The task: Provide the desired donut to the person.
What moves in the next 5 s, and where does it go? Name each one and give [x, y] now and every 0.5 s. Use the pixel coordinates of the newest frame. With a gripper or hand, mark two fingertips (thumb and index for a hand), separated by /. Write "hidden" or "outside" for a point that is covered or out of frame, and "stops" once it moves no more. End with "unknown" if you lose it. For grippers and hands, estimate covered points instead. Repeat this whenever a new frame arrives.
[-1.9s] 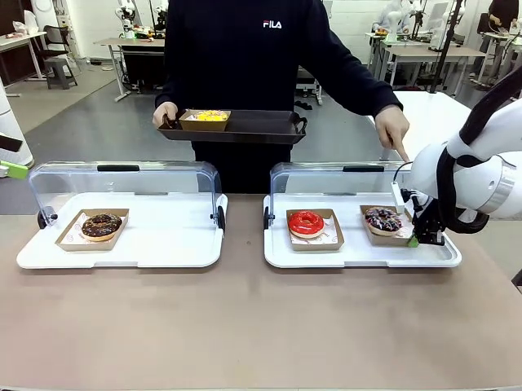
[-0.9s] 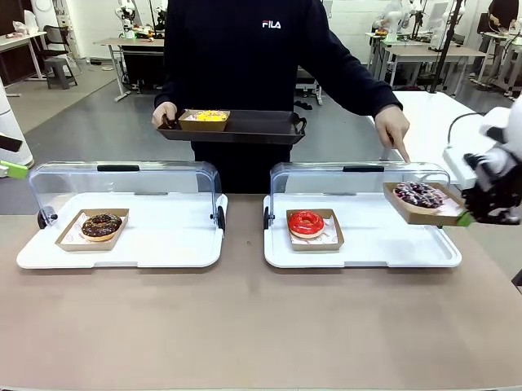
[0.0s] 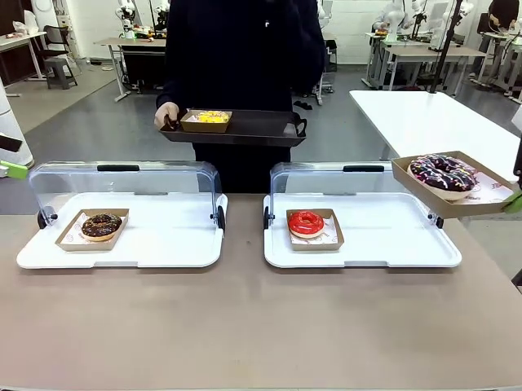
boxed dark donut with pastel sprinkles: [455, 184] [454, 182] [455, 182] [455, 182] [455, 182] [455, 182] [455, 182] [455, 182] [455, 182] [441, 164] [336, 95]
black serving tray: [233, 128] [231, 127] [231, 126] [226, 128] [230, 137] [237, 148] [238, 152] stops
boxed yellow donut: [206, 121] [205, 120] [204, 120] [200, 120] [201, 129] [203, 140] [202, 145] stops
hand on the left: [174, 121]/[163, 128] [173, 120]/[162, 127] [172, 119]/[162, 125] [168, 118]/[157, 124] [163, 125]/[158, 134] [158, 133]/[160, 147] [153, 139]/[161, 153] stops
hand on the right: outside outside outside [311, 107]/[318, 123] [315, 121]/[319, 136] [320, 138]/[320, 152] [321, 144]/[321, 158] stops
robot's right gripper: [509, 209]/[510, 210] [507, 207]/[508, 208] [508, 207]/[509, 208] [508, 207]/[508, 208] [508, 207]/[508, 208] [508, 207]/[508, 208] [508, 207]/[508, 208] [508, 207]/[508, 208] [508, 207]/[508, 208] [494, 191]/[495, 192] [372, 97]/[372, 98]

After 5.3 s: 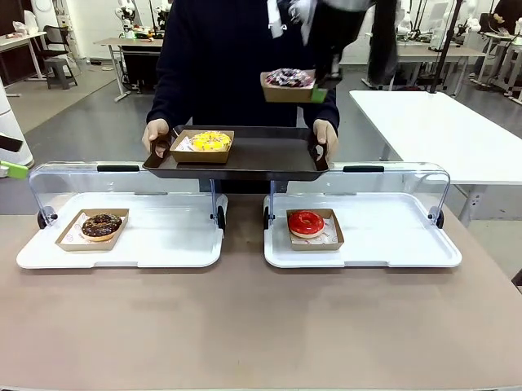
boxed dark donut with pastel sprinkles: [290, 86] [273, 117] [264, 138] [270, 146] [271, 146] [274, 143] [279, 133] [285, 123] [309, 110] [363, 98] [392, 113]
black serving tray: [237, 152] [237, 152] [237, 152] [237, 152] [237, 152] [242, 149] [253, 141] [265, 133] [298, 122] [359, 112] [398, 124]
boxed yellow donut: [202, 146] [202, 146] [202, 146] [202, 146] [202, 146] [208, 143] [223, 136] [238, 130] [277, 121] [350, 114] [398, 126]
hand on the left: [152, 140]/[161, 154] [152, 140]/[161, 154] [152, 140]/[161, 154] [152, 140]/[161, 154] [152, 140]/[161, 154] [160, 138]/[169, 153] [179, 132]/[188, 149] [199, 126]/[208, 145] [246, 122]/[253, 139] [331, 119]/[334, 134] [398, 132]/[398, 147]
hand on the right: [321, 143]/[320, 157] [321, 143]/[320, 157] [321, 143]/[320, 157] [321, 143]/[320, 157] [321, 143]/[320, 157] [323, 139]/[321, 153] [326, 127]/[324, 141] [330, 116]/[328, 129] [335, 101]/[334, 113] [357, 86]/[359, 94] [378, 99]/[378, 106]
robot's right gripper: [321, 96]/[321, 96] [299, 127]/[300, 128] [289, 149]/[289, 149] [289, 134]/[296, 157] [289, 128]/[296, 151] [289, 128]/[298, 150] [288, 127]/[297, 149] [288, 127]/[297, 150] [288, 127]/[297, 150] [314, 113]/[324, 137] [403, 141]/[413, 171]

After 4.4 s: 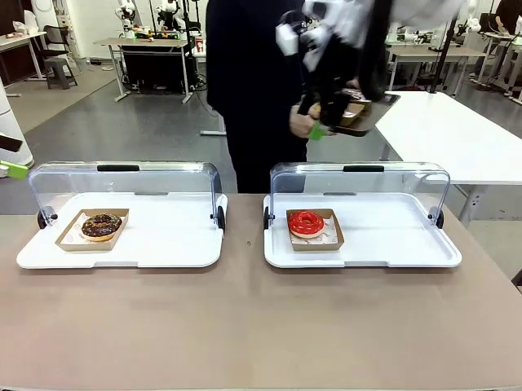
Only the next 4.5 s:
boxed dark donut with pastel sprinkles: [357, 95] [386, 110] [409, 122] hidden [427, 135] stops
black serving tray: [351, 109] [390, 122] [423, 134] [432, 142] [437, 146] stops
boxed yellow donut: [340, 112] [389, 124] [427, 134] hidden [445, 151] stops
hand on the left: [318, 116]/[321, 132] [385, 130]/[385, 144] [441, 142]/[440, 155] [455, 151]/[455, 163] [456, 151]/[461, 164] outside outside outside outside outside
hand on the right: [352, 83]/[356, 91] [374, 97]/[375, 103] [391, 108]/[390, 113] outside outside outside outside outside [325, 158]/[321, 165] outside
robot's right gripper: [299, 117]/[309, 140] [388, 134]/[399, 164] [441, 153]/[447, 179] [455, 153]/[460, 176] [467, 150]/[466, 168] [470, 143]/[464, 158] stops

